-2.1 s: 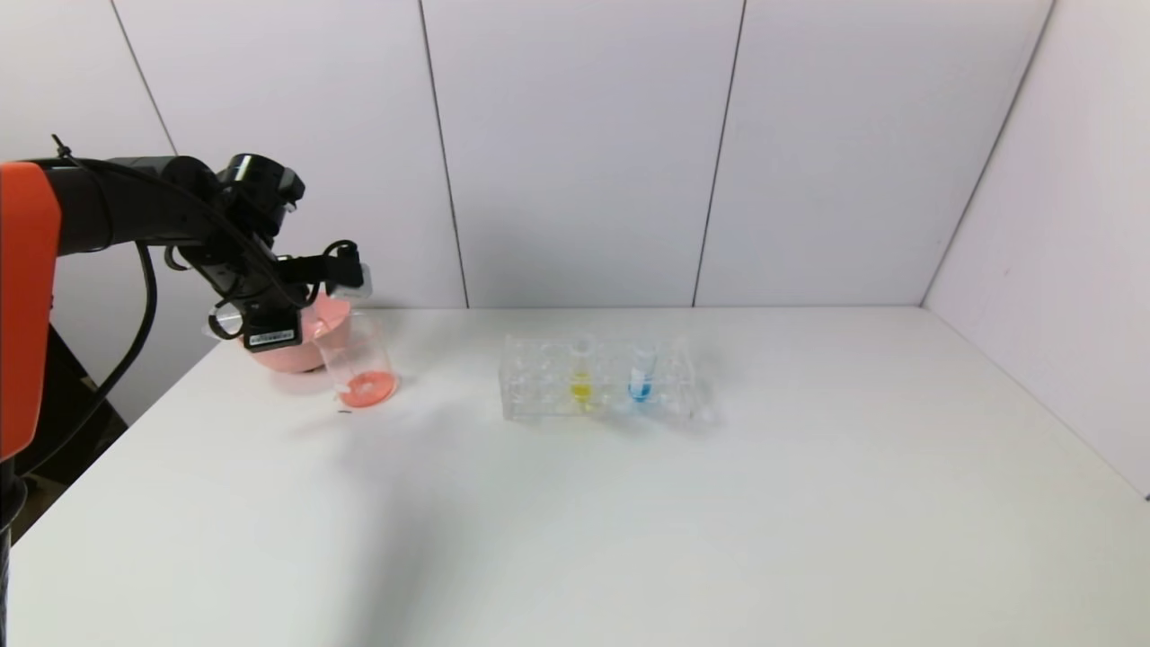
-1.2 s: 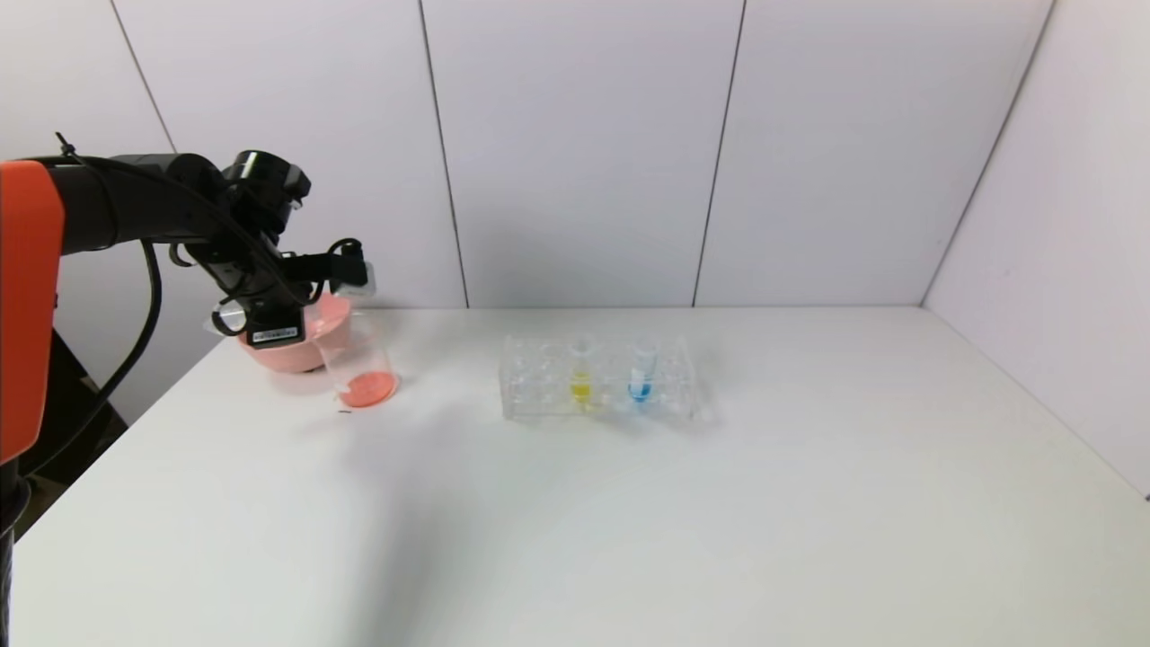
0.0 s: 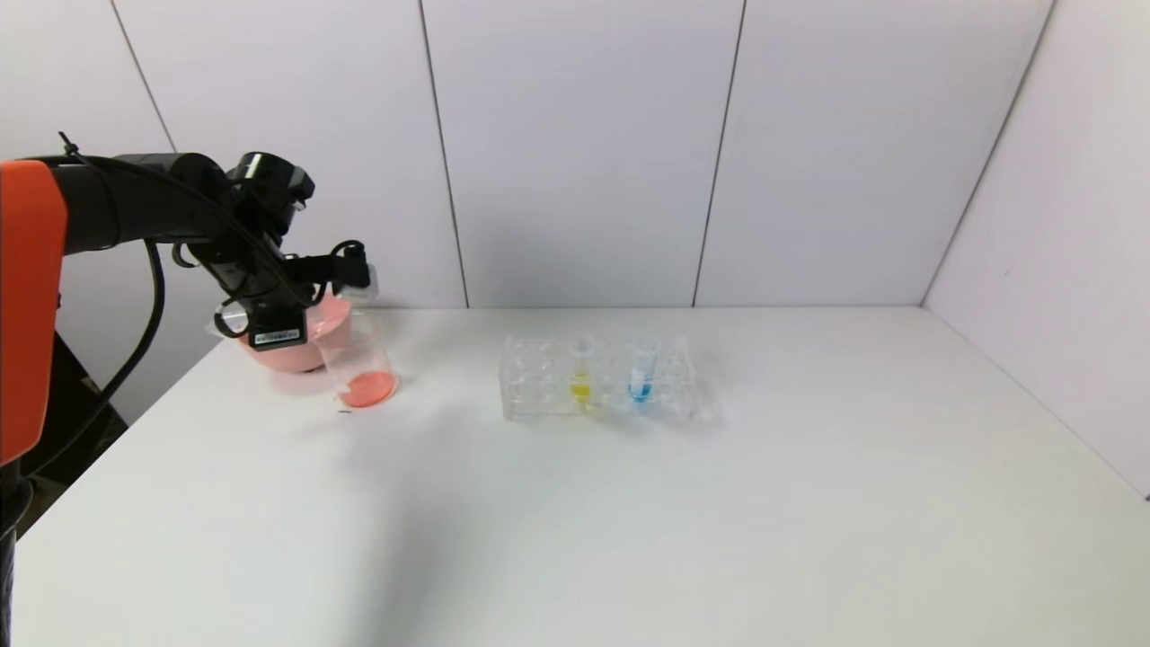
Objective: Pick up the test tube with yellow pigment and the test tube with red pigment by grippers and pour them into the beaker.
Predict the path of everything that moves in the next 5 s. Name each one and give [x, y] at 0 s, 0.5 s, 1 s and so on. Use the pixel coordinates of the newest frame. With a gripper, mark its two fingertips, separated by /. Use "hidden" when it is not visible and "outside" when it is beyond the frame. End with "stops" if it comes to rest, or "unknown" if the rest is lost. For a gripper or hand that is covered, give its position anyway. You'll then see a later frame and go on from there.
test tube with red pigment: [271, 318] [220, 303] [215, 278] [245, 248] [240, 223] [239, 251] [245, 287] [255, 303] [260, 306] [269, 308] [292, 316]
robot's left gripper: [298, 317]/[300, 336] [264, 307]/[266, 327] [243, 272]/[255, 290] [265, 222]/[284, 230] [258, 189]/[277, 194] [246, 214]/[265, 215] [251, 265]/[269, 263] [262, 279]/[279, 278] stops

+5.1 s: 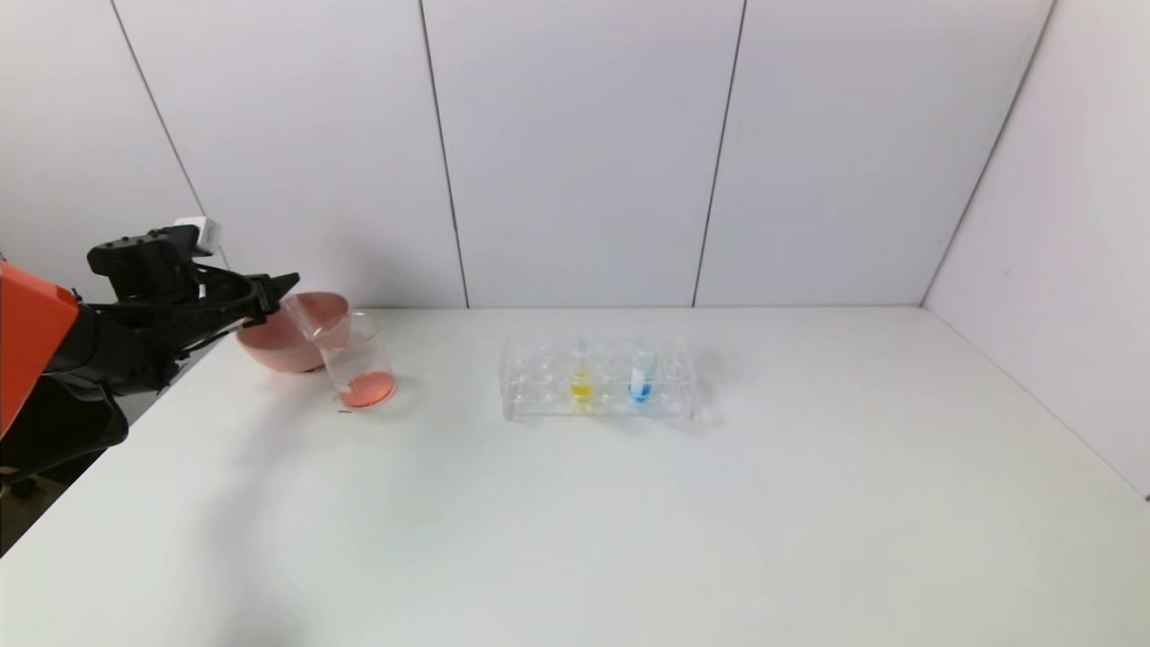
robot's left gripper: [255, 280]/[291, 277] [241, 271]/[302, 267] [247, 251]/[312, 248] [299, 231]/[369, 234] [378, 256]/[455, 270] [432, 302]/[518, 330] [495, 333]/[581, 359] [527, 347]/[607, 365] [528, 341]/[604, 352] stops

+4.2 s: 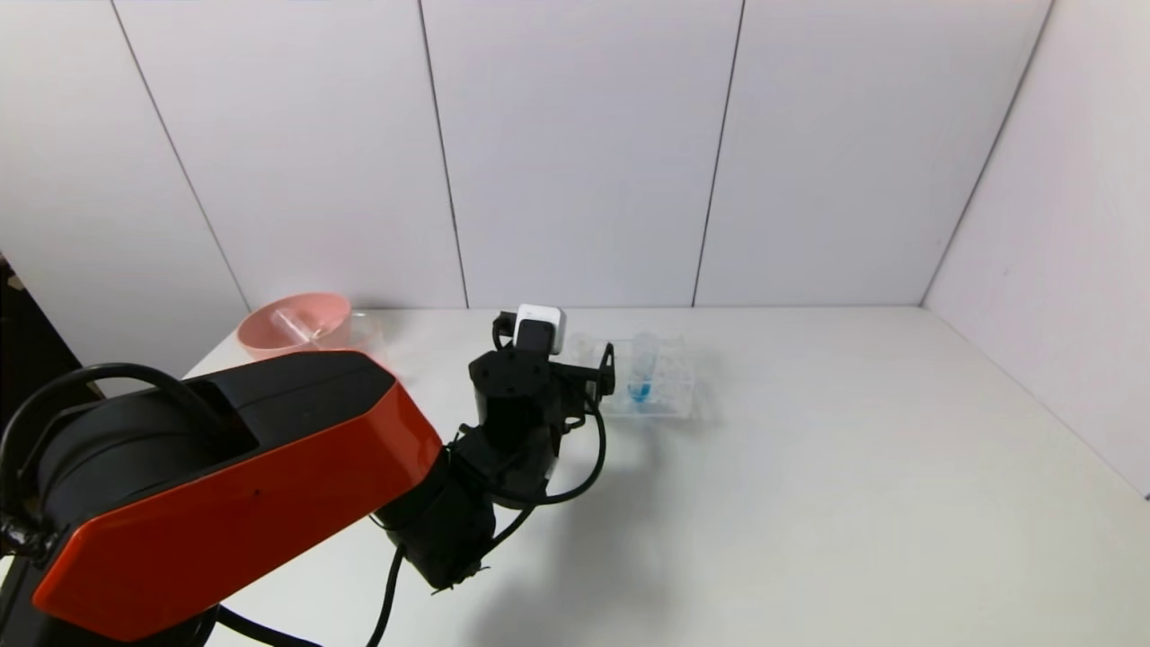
test tube with yellow pigment: [580, 370] hidden hidden hidden hidden hidden hidden hidden hidden [453, 234] [404, 225]
robot's left gripper: [530, 339]/[606, 349] [529, 338]/[604, 347] [549, 343]/[588, 349] [560, 345]/[577, 348] [558, 339]/[575, 342] [556, 326]/[574, 329] [558, 313]/[576, 317] [558, 301]/[577, 305] [541, 271]/[562, 276] [480, 232]/[501, 235] [386, 196]/[407, 198]

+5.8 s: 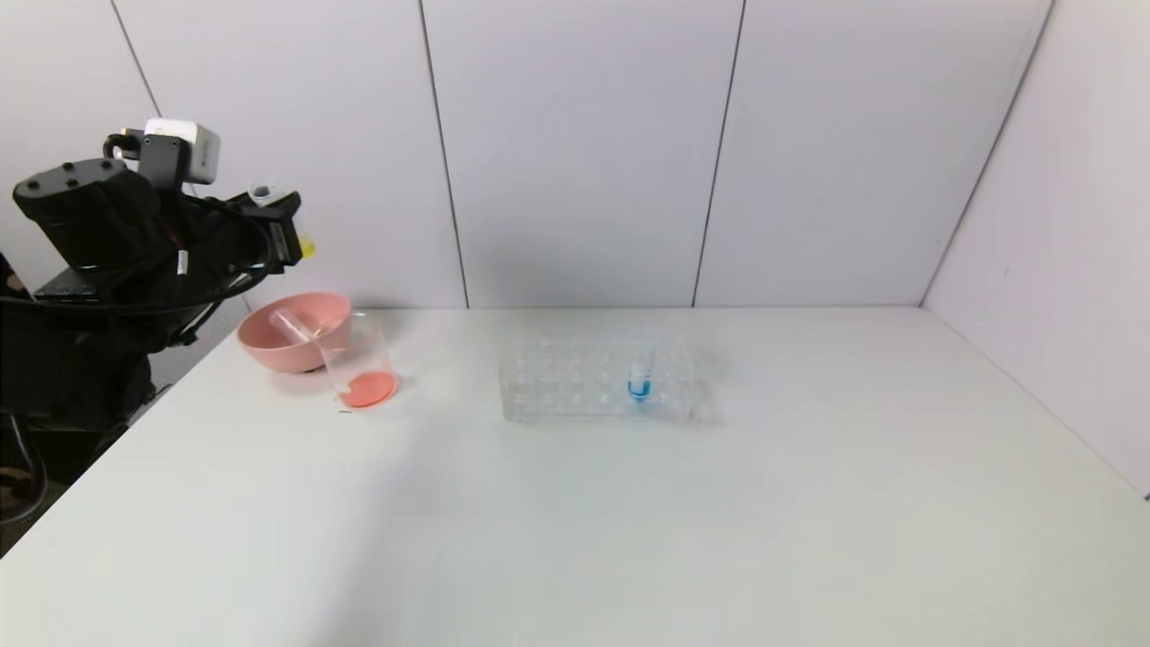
test tube with yellow pigment: [286, 223] [239, 237] [242, 256] [249, 262] [264, 277] [267, 283] [259, 286] [248, 288] [240, 290] [243, 288] [261, 288]
robot's left gripper: [267, 196]/[287, 198] [221, 209]/[240, 211] [224, 236]/[242, 239] [240, 233]/[255, 237] [258, 252]/[269, 258] [269, 260]/[278, 269] [271, 262]/[278, 273] [258, 266]/[263, 279] [251, 268]/[256, 282] [261, 269]/[264, 284] [279, 273]/[280, 289]

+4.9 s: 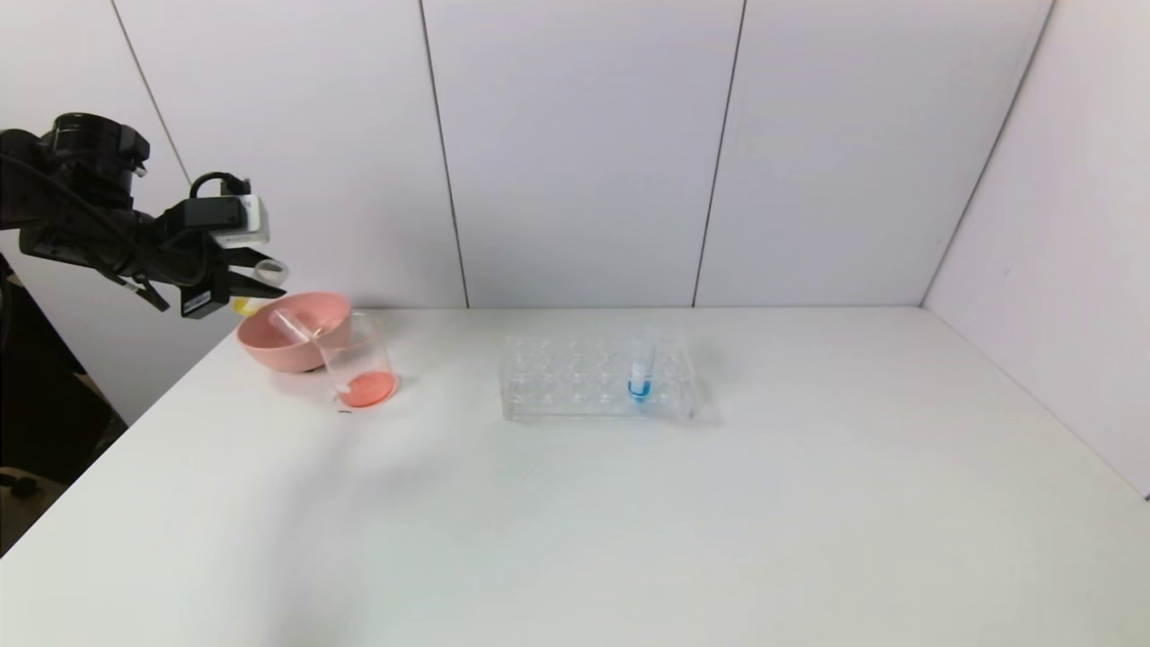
test tube with yellow pigment: [259, 288] [266, 289] [274, 288] [282, 289] [279, 289] [281, 290] [285, 293] [288, 294] [292, 295] stops
robot's left gripper: [276, 272]/[277, 288] [283, 273]/[284, 290] [296, 275]/[295, 291] [300, 277]/[299, 293] [297, 279]/[296, 296] [302, 283]/[299, 300] [308, 284]/[304, 301] [310, 286]/[306, 303] [309, 289]/[303, 306] stops

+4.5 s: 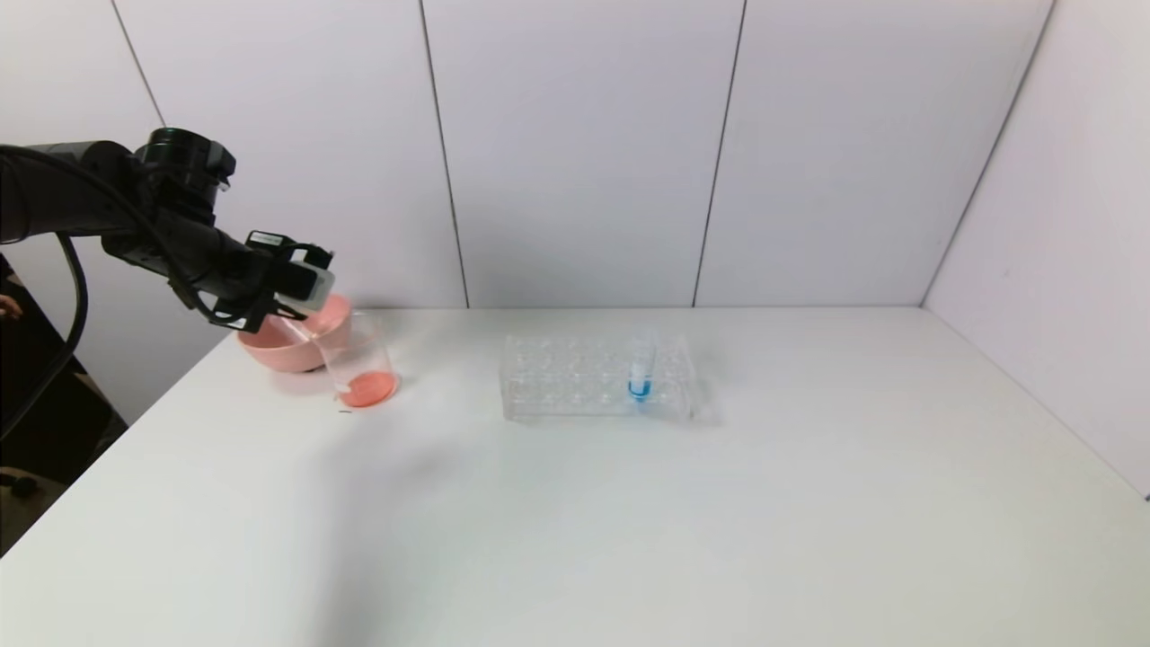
test tube with yellow pigment: [295, 297] [300, 297] [305, 298] [307, 298] [302, 298] [288, 305] [275, 312] [262, 318] [254, 320] stops
robot's left gripper: [309, 295]/[303, 311] [315, 296]/[308, 312] [317, 296]/[310, 312] [317, 292]/[310, 309] [315, 294]/[308, 310] [304, 302]/[296, 318] [294, 314]/[286, 331] [286, 321]/[277, 338] [273, 327]/[264, 343] stops

